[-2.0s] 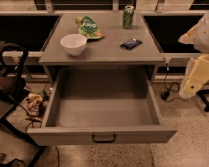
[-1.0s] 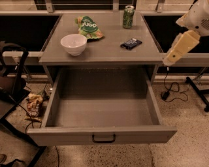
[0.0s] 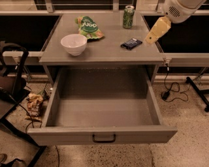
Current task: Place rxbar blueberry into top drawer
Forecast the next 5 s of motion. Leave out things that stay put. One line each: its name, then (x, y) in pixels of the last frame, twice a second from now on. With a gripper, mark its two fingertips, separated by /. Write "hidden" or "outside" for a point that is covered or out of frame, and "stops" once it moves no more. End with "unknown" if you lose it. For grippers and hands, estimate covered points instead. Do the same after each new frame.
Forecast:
robot gripper: (146, 44)/(165, 14) (138, 39)/(163, 15) (128, 33)/(163, 19) (123, 31)/(160, 24) (120, 32)/(158, 27) (116, 34)/(154, 31) (109, 37)/(147, 36) (109, 39)/(145, 39) (112, 39)/(145, 42) (115, 40)/(145, 44) (118, 40)/(143, 45)

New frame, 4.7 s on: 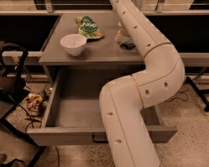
dark blue rxbar blueberry bar: (131, 44) (131, 44) (131, 44) (130, 44) (129, 44) (130, 42) (134, 37) (143, 32) (155, 27) (170, 37) (170, 62)
robot gripper: (116, 40)/(146, 45) (119, 40)/(142, 45) (123, 41)/(139, 46) (124, 41)/(136, 46) (124, 40)/(135, 46) (125, 38)/(136, 44) (128, 34)/(141, 39) (136, 29)/(151, 34) (147, 25)/(164, 29) (161, 35)/(179, 39) (162, 60)/(179, 63)

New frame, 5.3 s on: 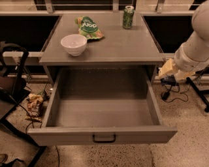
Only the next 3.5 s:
dark blue rxbar blueberry bar: (168, 79) (154, 85) (135, 98) (123, 104) (120, 106) (122, 106) (122, 110) (121, 114)
robot gripper: (160, 76)/(176, 79) (146, 84)/(161, 86) (128, 96)/(142, 98) (118, 103)/(130, 105) (114, 105)/(126, 106) (116, 105)/(129, 106) (116, 106)/(132, 106) (109, 101)/(143, 104)

